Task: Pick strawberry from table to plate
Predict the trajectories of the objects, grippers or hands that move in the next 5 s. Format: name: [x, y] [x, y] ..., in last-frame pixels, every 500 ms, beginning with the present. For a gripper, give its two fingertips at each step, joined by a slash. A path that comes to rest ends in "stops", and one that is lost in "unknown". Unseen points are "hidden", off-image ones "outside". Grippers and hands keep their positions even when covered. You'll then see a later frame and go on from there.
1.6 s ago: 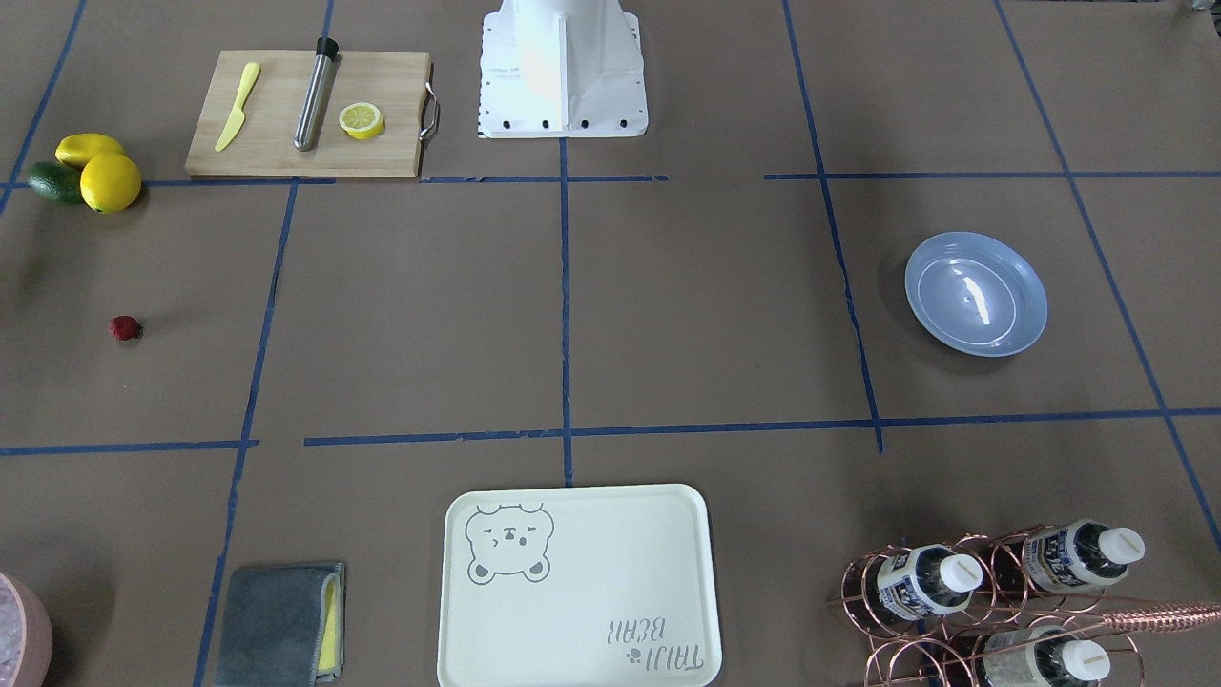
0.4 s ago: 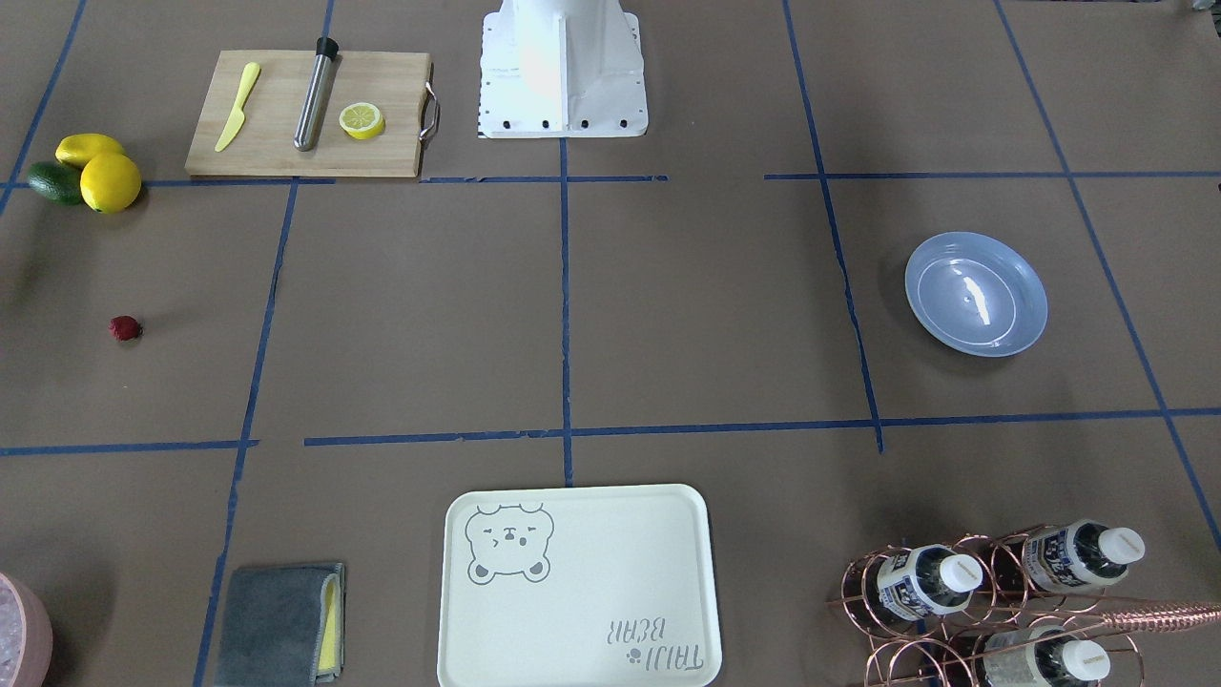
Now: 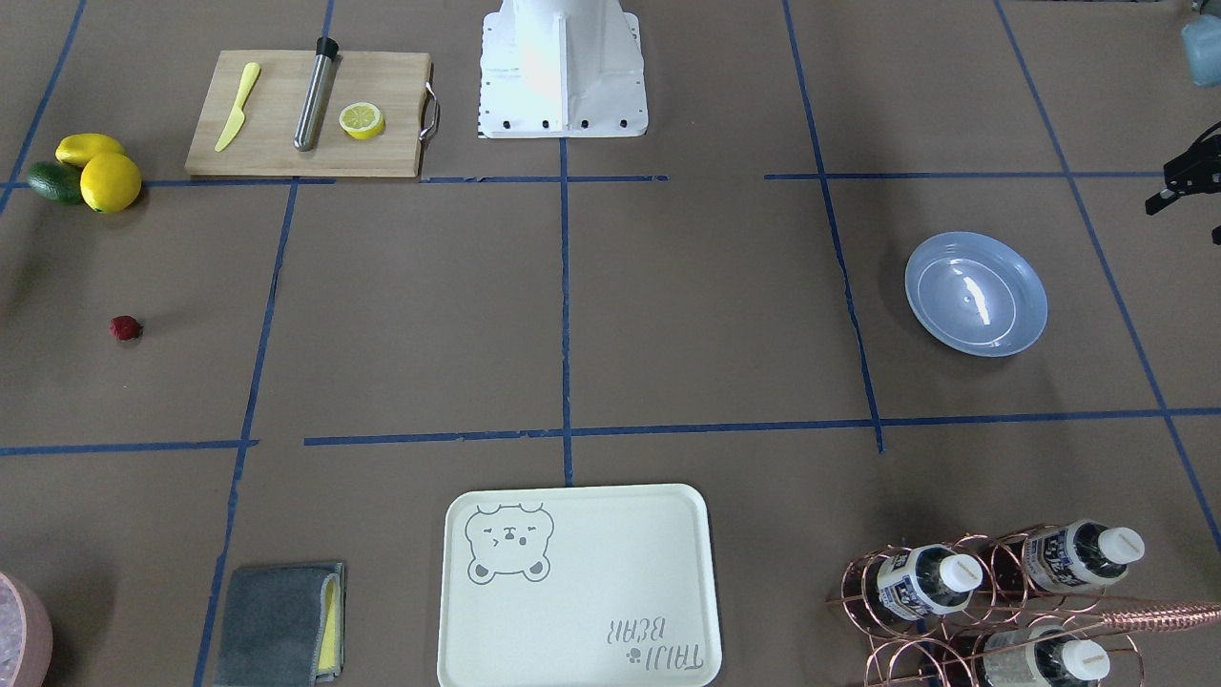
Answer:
blue plate: [977, 294] [977, 294] [977, 294] [977, 294] [957, 293] [838, 286] [719, 278] [605, 270] [563, 271] [560, 278] [559, 281]
robot's left gripper: [1213, 237]/[1152, 210] [1121, 285]/[1067, 257] [1062, 307]/[1010, 292] [1054, 308]/[1012, 297] [1037, 307]/[1020, 302] [997, 304]/[993, 303] [834, 291]/[831, 291] [653, 265]/[650, 264] [621, 269]/[618, 269] [621, 275]/[619, 274] [627, 280]/[618, 279]

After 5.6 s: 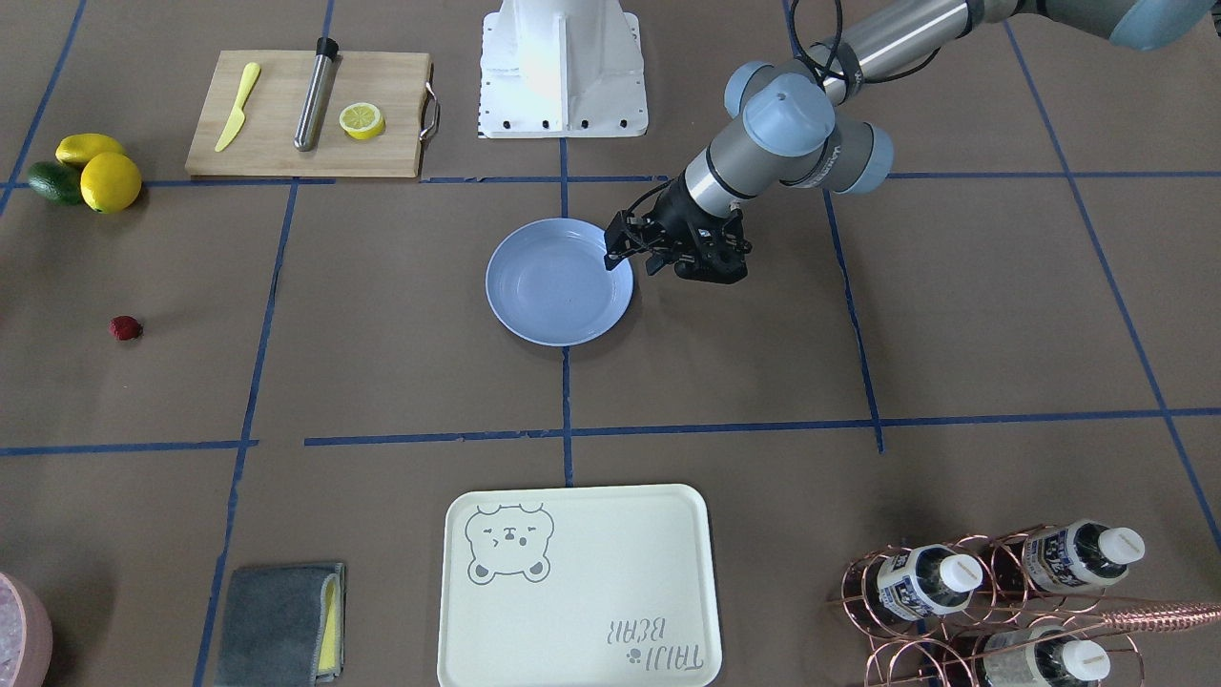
red strawberry: [126, 328] [126, 328] [126, 328] [126, 328] [126, 328] [126, 328] [243, 297] [372, 270] [538, 258] [550, 272] [560, 282]
robot's left gripper: [645, 271]/[606, 266] [649, 267]/[609, 262] [649, 267]/[609, 261] [649, 267]/[609, 261] [650, 267]/[609, 261] [651, 268]/[610, 262] [664, 272]/[622, 266] [763, 308]/[718, 301] [892, 310]/[840, 298] [1022, 305]/[958, 289] [1064, 302]/[996, 285]
robot's right gripper: outside [92, 277]/[17, 284] [140, 319]/[70, 327] [144, 335]/[84, 342] [146, 331]/[88, 338] [143, 333]/[106, 337] [179, 315]/[157, 318] [392, 275]/[372, 277] [548, 267]/[526, 267] [572, 291]/[550, 290] [571, 290]/[549, 289]

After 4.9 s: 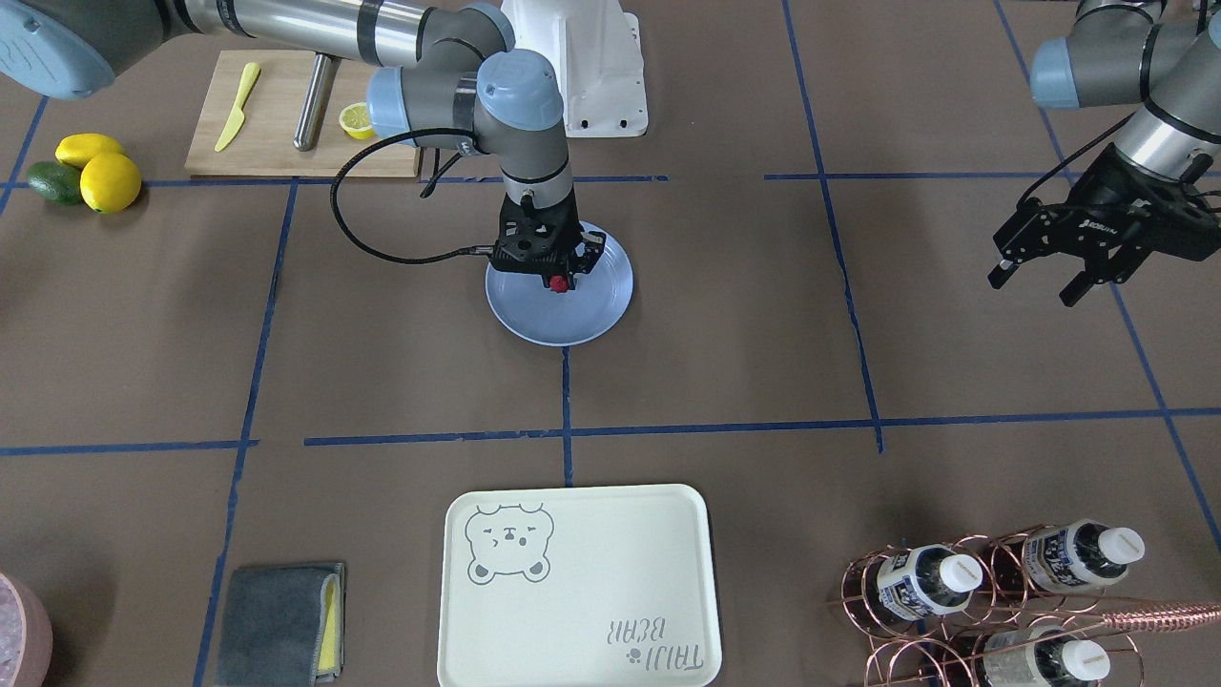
robot's left gripper: [1061, 302]/[994, 285] [1065, 302]/[997, 285] [1066, 302]/[999, 286] [1138, 296]/[1065, 276] outside/[1194, 268] outside outside outside outside outside outside
robot's right gripper: [571, 291]/[550, 289] [573, 290]/[550, 288] [587, 284]/[526, 279] [498, 251]/[432, 246] [271, 240]/[194, 240] outside outside outside stops

